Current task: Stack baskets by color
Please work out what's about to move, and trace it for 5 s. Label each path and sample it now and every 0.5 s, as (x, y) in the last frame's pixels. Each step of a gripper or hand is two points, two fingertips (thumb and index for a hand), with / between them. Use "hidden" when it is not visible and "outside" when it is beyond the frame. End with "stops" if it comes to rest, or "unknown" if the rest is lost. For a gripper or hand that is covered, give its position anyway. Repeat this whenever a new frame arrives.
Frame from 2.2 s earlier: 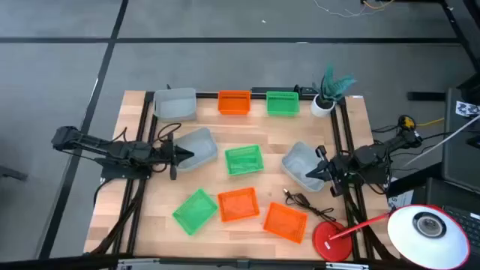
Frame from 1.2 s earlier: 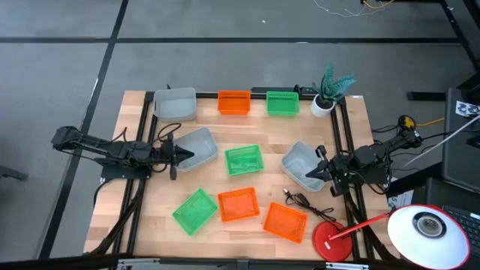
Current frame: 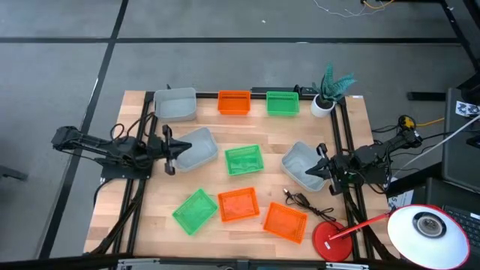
robot's left gripper: (192, 144)/(192, 145) (189, 137)/(190, 137) (178, 118)/(179, 118) (187, 102)/(188, 102) (219, 100)/(219, 101) (235, 103)/(235, 103) (216, 116)/(216, 117) (196, 119)/(197, 119) (193, 128)/(193, 128) (194, 140)/(194, 141) (196, 143)/(196, 144)
robot's right gripper: (306, 173)/(306, 173) (313, 160)/(313, 160) (340, 137)/(340, 136) (324, 117)/(324, 117) (311, 117)/(311, 117) (299, 123)/(300, 123) (273, 122)/(273, 122) (249, 121)/(249, 120) (244, 123)/(244, 123) (242, 125)/(242, 125) (240, 126)/(241, 123)

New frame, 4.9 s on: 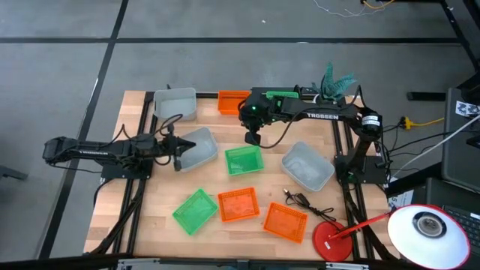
green plastic basket: (244, 160) (244, 160) (244, 160) (247, 152) (255, 130) (272, 103) (281, 98) (283, 99) stops
hand on the right: outside outside outside outside outside (309, 257)/(318, 248) (308, 244)/(316, 234) (309, 242)/(318, 232) (308, 243)/(318, 232) (307, 243)/(316, 231) (306, 244)/(314, 230)
robot's right gripper: (242, 126)/(242, 125) (238, 146)/(238, 139) (240, 152)/(240, 146) (243, 157)/(243, 152) (252, 128)/(252, 128) (274, 87)/(274, 87) (282, 87)/(282, 87) (282, 90)/(282, 89) (283, 92)/(283, 88) (284, 80)/(285, 76) (285, 85)/(287, 81)

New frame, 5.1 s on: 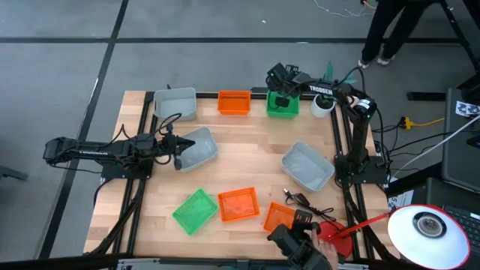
robot's left gripper: (195, 142)/(196, 143) (195, 142)/(196, 143) (195, 143)/(195, 143) (195, 143)/(195, 144) (195, 143)/(195, 143) (196, 141)/(196, 142) (197, 151)/(197, 152) (197, 158)/(196, 159) (197, 152)/(197, 153) stops
robot's right gripper: (284, 87)/(285, 83) (280, 91)/(281, 87) (278, 127)/(278, 124) (281, 118)/(282, 114) (282, 121)/(282, 118) (274, 141)/(274, 138) (261, 178)/(259, 176) (223, 198)/(222, 193) (211, 221)/(209, 216) (205, 225)/(203, 220) (206, 222)/(204, 217)

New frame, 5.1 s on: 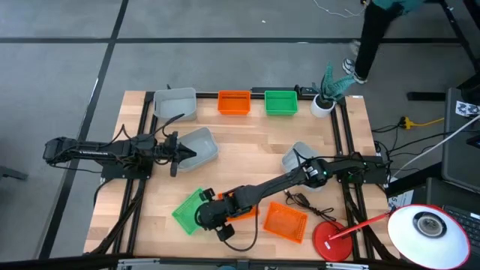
green plastic basket: (195, 211) (200, 200) (204, 189) (209, 178) (224, 140) (257, 107) (272, 94) (280, 91) (281, 94) (281, 95) (282, 98)
robot's right gripper: (207, 221)/(205, 217) (210, 219)/(208, 215) (204, 220)/(204, 220) (224, 187)/(224, 186) (236, 151)/(236, 151) (264, 117)/(264, 117) (279, 99)/(279, 99) (283, 103)/(283, 103) (283, 106)/(283, 106) stops

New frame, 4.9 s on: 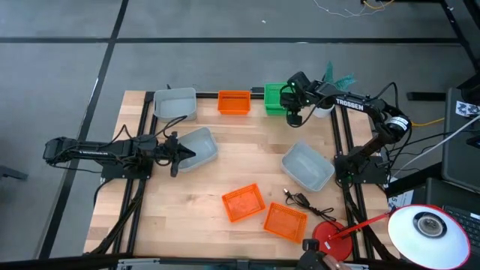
gray plastic basket: (308, 167) (308, 167) (308, 167) (308, 167) (308, 167) (308, 167) (308, 167) (269, 148) (264, 146) (258, 145) (258, 145)
robot's left gripper: (196, 154)/(196, 155) (196, 154)/(196, 154) (196, 152)/(196, 153) (196, 152)/(196, 152) (196, 152)/(196, 152) (196, 152)/(196, 152) (196, 152)/(196, 152) (196, 152)/(196, 152) (196, 151)/(196, 152) (194, 141)/(194, 141) (196, 139)/(196, 139)
robot's right gripper: (285, 107)/(285, 106) (283, 107)/(283, 101) (278, 107)/(280, 101) (265, 121)/(268, 117) (281, 152)/(284, 147) (294, 163)/(298, 158) (289, 157)/(294, 152) (247, 147)/(249, 141) (247, 145)/(249, 139) (269, 127)/(273, 121) (296, 124)/(301, 119)

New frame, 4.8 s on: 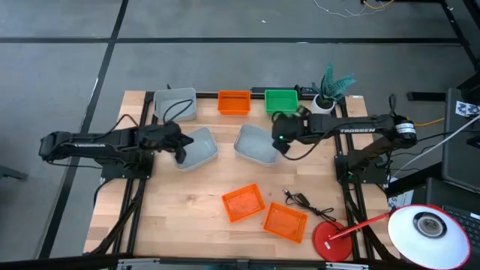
gray plastic basket: (193, 149) (193, 149) (193, 149) (192, 148) (192, 147) (192, 147) (191, 146) (192, 146) (190, 122) (180, 94) (176, 91)
robot's left gripper: (194, 139)/(194, 140) (198, 136)/(198, 136) (195, 128)/(198, 132) (194, 131)/(197, 135) (194, 136)/(196, 140) (197, 126)/(200, 130) (187, 128)/(190, 132) (182, 137)/(184, 139) (184, 113)/(184, 113) (169, 78)/(169, 78) (170, 79)/(170, 79)
robot's right gripper: (283, 128)/(287, 122) (304, 124)/(310, 119) (287, 139)/(291, 134) (283, 143)/(287, 137) stops

